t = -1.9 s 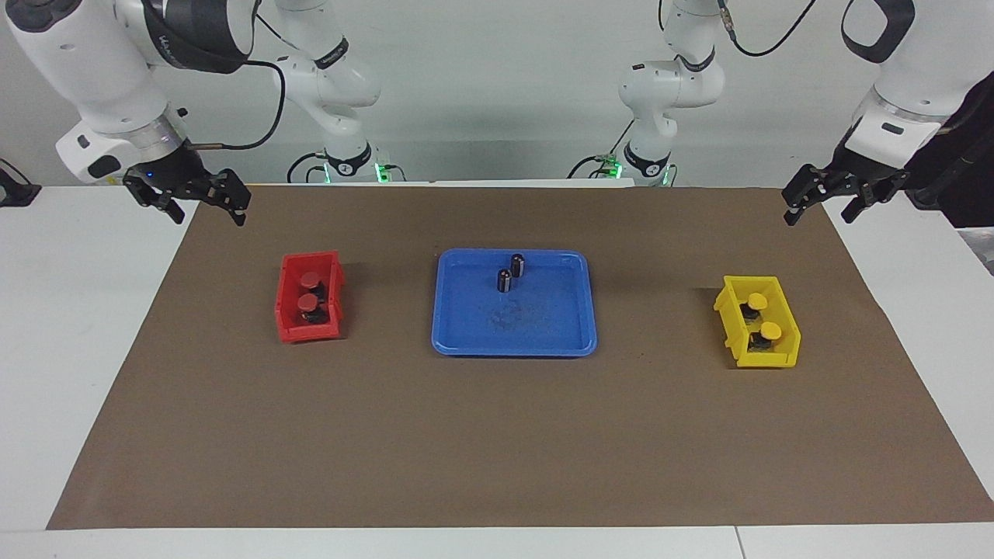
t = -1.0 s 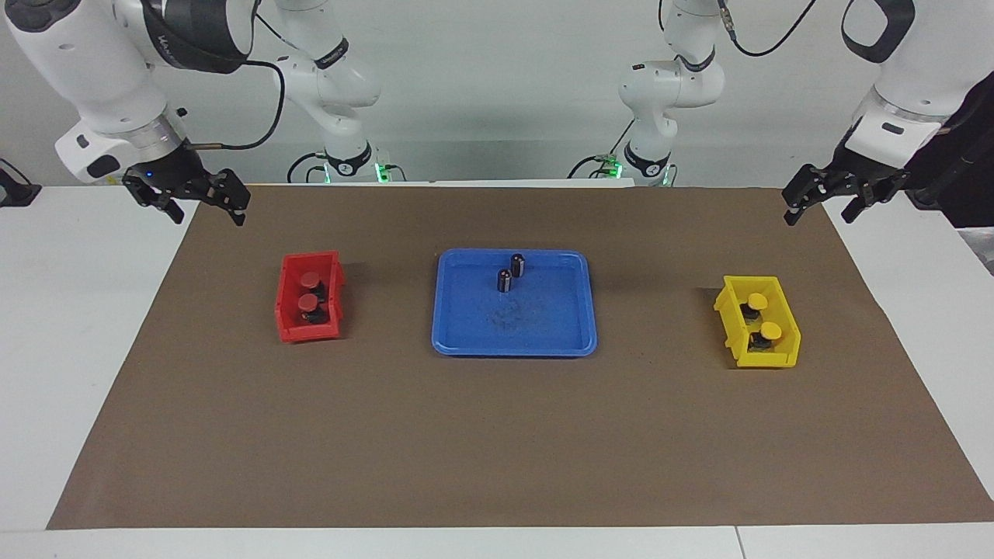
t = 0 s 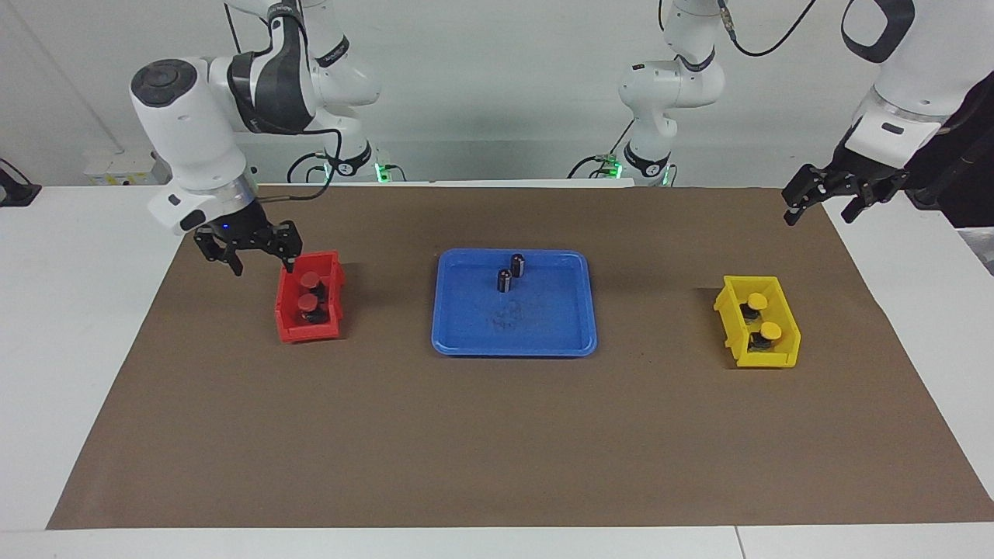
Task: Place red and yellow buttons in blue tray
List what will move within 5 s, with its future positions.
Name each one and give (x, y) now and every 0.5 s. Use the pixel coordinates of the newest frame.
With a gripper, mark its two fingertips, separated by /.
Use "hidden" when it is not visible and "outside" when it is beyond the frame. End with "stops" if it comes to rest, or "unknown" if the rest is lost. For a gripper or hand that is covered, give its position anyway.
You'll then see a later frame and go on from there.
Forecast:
red push button: (311, 307) (311, 307) (311, 307) (311, 307) (309, 307) (288, 290) (400, 289) (488, 301) (505, 311) stops
robot's left gripper: (794, 221)/(848, 218) (794, 221)/(848, 218) (794, 221)/(848, 218) (794, 221)/(848, 218) (794, 221)/(848, 218) (793, 221)/(846, 218) (777, 251)/(828, 249) (768, 312)/(806, 309) (762, 325)/(796, 322) (759, 335)/(791, 332) (767, 338)/(785, 336)
robot's right gripper: (245, 278)/(290, 277) (275, 310)/(312, 308) (283, 309)/(318, 307) (289, 308)/(320, 306) (296, 308)/(315, 307) (269, 288)/(291, 286) (390, 279)/(413, 280) (485, 301)/(505, 303) (495, 309)/(513, 311) (492, 306)/(521, 309) (353, 286)/(405, 288)

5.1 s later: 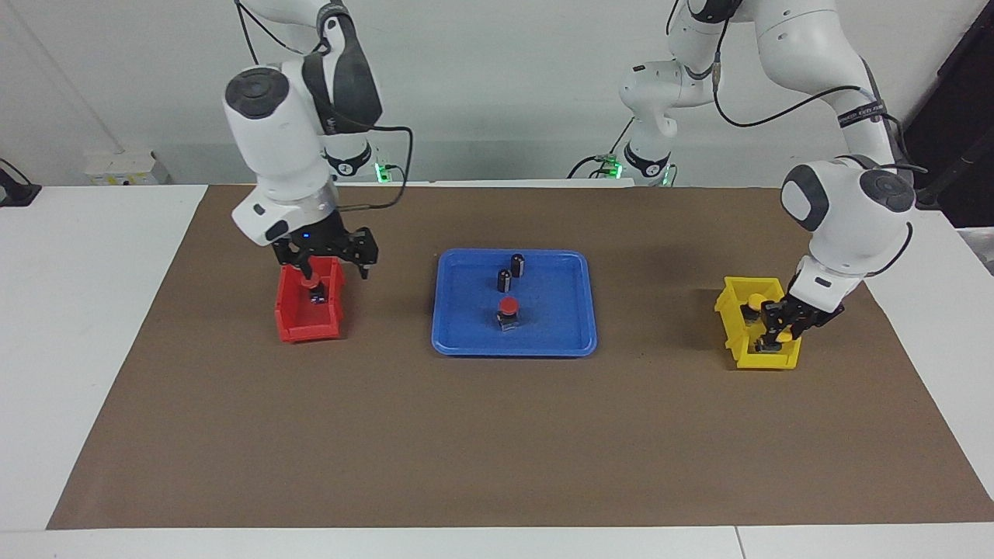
red push button: (314, 287) (314, 287) (314, 287) (314, 287) (314, 287) (310, 283) (328, 274) (390, 285) (466, 314) stops
yellow push button: (775, 339) (761, 315) (628, 308) (567, 309) (544, 309) stops
robot's left gripper: (773, 339)/(792, 337) (760, 313)/(784, 310) (586, 306)/(607, 304) (544, 308)/(563, 306) (533, 312)/(551, 310) (544, 293)/(588, 286) (691, 251)/(738, 239) (776, 250)/(825, 246) (752, 285)/(782, 283) (756, 300)/(783, 298) (754, 310)/(776, 308)
robot's right gripper: (320, 278)/(372, 279) (264, 281)/(307, 277) (284, 280)/(321, 277) (291, 282)/(322, 280) (295, 285)/(324, 283) (302, 285)/(321, 283) (287, 267)/(309, 265) (426, 283)/(448, 283) (455, 313)/(474, 313) (441, 306)/(478, 307) (303, 267)/(357, 275)

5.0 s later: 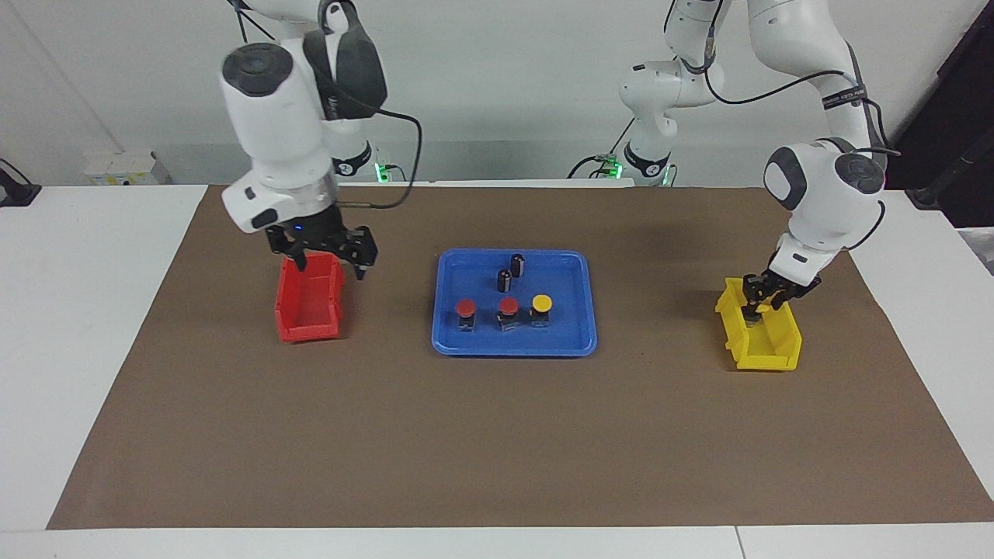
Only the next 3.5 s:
yellow push button: (753, 307) (750, 302) (688, 298) (588, 305) (579, 309) stops
robot's left gripper: (754, 310)/(775, 308) (779, 298)/(798, 295) (652, 293)/(671, 289) (581, 305)/(599, 301) (577, 309)/(594, 305) (574, 312)/(591, 306) (594, 301)/(637, 289) (676, 256)/(726, 249)
robot's right gripper: (295, 265)/(349, 272) (189, 216)/(246, 222) (175, 212)/(232, 217) (180, 213)/(237, 217) stops

